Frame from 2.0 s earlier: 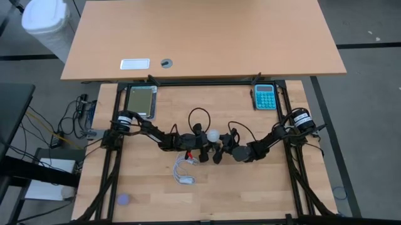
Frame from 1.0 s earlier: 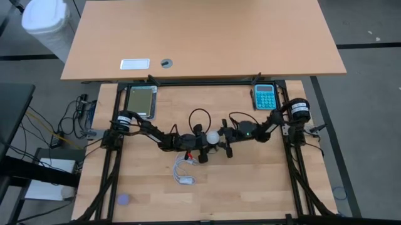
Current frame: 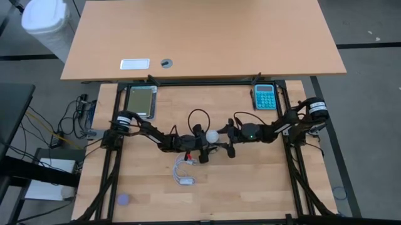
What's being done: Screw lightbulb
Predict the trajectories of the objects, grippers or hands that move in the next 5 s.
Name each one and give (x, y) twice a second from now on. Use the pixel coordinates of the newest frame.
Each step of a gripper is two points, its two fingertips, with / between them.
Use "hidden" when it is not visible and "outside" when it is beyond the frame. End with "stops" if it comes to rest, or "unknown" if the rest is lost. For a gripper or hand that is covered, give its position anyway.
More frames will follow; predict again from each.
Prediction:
robot's left gripper: (215, 136)/(217, 147) (209, 133)/(212, 145) (203, 132)/(207, 142) (206, 134)/(209, 145) stops
robot's right gripper: (214, 143)/(214, 133) (214, 144)/(215, 134) (220, 143)/(221, 133) (219, 142)/(220, 133) (219, 143)/(220, 134) (218, 143)/(220, 134) (215, 141)/(217, 131) (209, 143)/(211, 133) (206, 140)/(207, 132) (206, 140)/(207, 134) (209, 142)/(208, 136)

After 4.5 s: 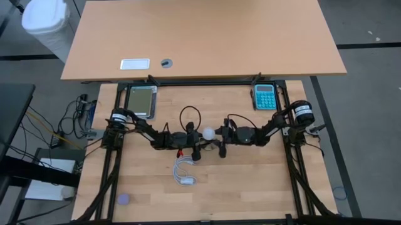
robot's right gripper: (206, 140)/(207, 134) (209, 142)/(208, 136) (208, 142)/(205, 136) (207, 143)/(204, 133) (213, 140)/(214, 129) (212, 140)/(216, 130) (204, 141)/(210, 131) (204, 136)/(209, 129) (204, 137)/(207, 131) (204, 141)/(206, 135) (208, 144)/(206, 139)

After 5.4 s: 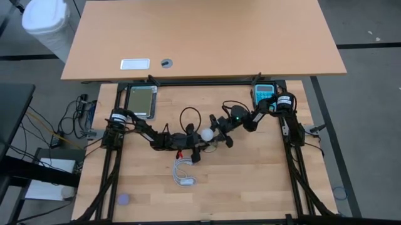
robot's right gripper: (208, 144)/(204, 139) (207, 143)/(205, 134) (208, 141)/(211, 131) (209, 141)/(213, 133) (209, 136)/(215, 128) (211, 140)/(215, 132) (209, 136)/(213, 128) (211, 141)/(215, 134) (207, 137)/(211, 129) (221, 128)/(227, 122) (210, 141)/(213, 134)

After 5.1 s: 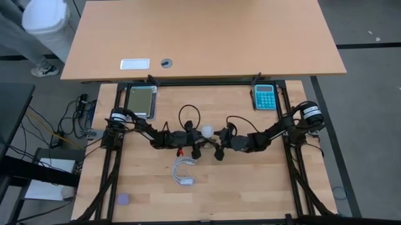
robot's right gripper: (208, 141)/(211, 133) (207, 137)/(211, 129) (219, 128)/(225, 122) (213, 138)/(216, 131) (208, 138)/(211, 130) (208, 136)/(211, 128) (219, 130)/(225, 123) (213, 137)/(217, 129) (207, 136)/(209, 127) (205, 135)/(206, 128) (204, 133)/(206, 127)

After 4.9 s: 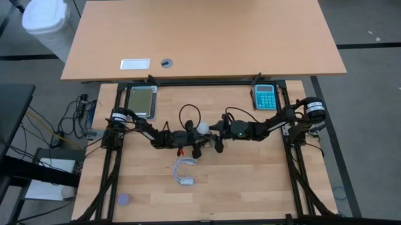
white light bulb: (204, 129) (203, 125) (223, 117) (234, 121) (239, 127) (240, 130) stops
robot's right gripper: (205, 134)/(206, 128) (204, 129)/(206, 124) (219, 119)/(222, 114) (239, 127)/(243, 124) (240, 134)/(244, 130) (242, 136)/(246, 133) (241, 137)/(246, 134) (241, 139)/(247, 134) (240, 139)/(246, 134) stops

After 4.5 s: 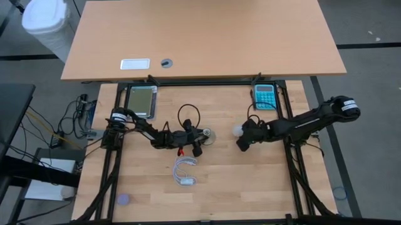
robot's left gripper: (205, 131)/(208, 138) (205, 131)/(208, 138) (205, 131)/(208, 138) (206, 133)/(208, 139) (208, 136)/(209, 143) (207, 137)/(209, 146) (207, 137)/(209, 148) (204, 135)/(206, 146) (193, 132)/(195, 143) (186, 132)/(188, 144) (193, 128)/(195, 138)
robot's right gripper: (240, 137)/(246, 132) (241, 136)/(247, 131) (243, 137)/(249, 131) (255, 134)/(258, 126) (257, 156)/(255, 146) stops

